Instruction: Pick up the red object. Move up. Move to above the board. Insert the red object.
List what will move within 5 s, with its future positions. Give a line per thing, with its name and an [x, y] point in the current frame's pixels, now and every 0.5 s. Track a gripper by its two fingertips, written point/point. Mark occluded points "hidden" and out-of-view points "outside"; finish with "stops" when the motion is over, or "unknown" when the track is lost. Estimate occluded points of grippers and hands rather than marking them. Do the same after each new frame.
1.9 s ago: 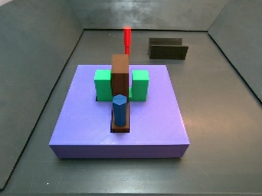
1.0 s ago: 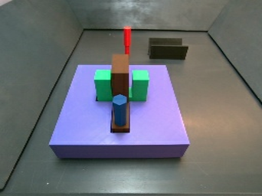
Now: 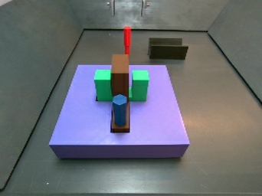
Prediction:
red peg: [127, 41] [127, 41] [127, 41] [127, 41] [127, 41] [127, 41] [125, 41] [124, 40] [127, 37] [129, 34] [128, 11]
gripper: [142, 15]/[114, 15] [141, 18]/[113, 17] [141, 20]/[113, 19] [140, 23]/[113, 22] [139, 36]/[114, 35] [138, 39]/[113, 38] [131, 39]/[120, 39] [130, 38]/[119, 37] [133, 35]/[121, 35] [134, 35]/[123, 35] [135, 10]/[122, 10]

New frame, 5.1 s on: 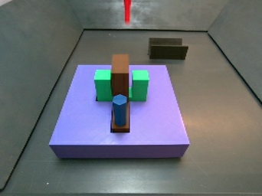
red peg: [127, 6] hidden hidden hidden [130, 1] [145, 13] [138, 28] [131, 31] [128, 38] [126, 45] [124, 49]
gripper: outside outside outside outside outside [155, 3]/[135, 1] [148, 25]/[130, 24] [140, 29]/[122, 27] [137, 36]/[119, 34] [135, 44]/[118, 42] [131, 46]/[115, 44]

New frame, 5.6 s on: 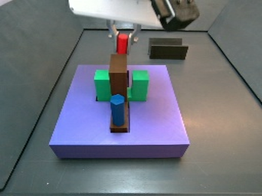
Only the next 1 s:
red peg: [122, 55] [123, 62] [124, 66]
gripper: [130, 52]/[114, 49] [131, 60]/[115, 57] [133, 63]/[118, 61]

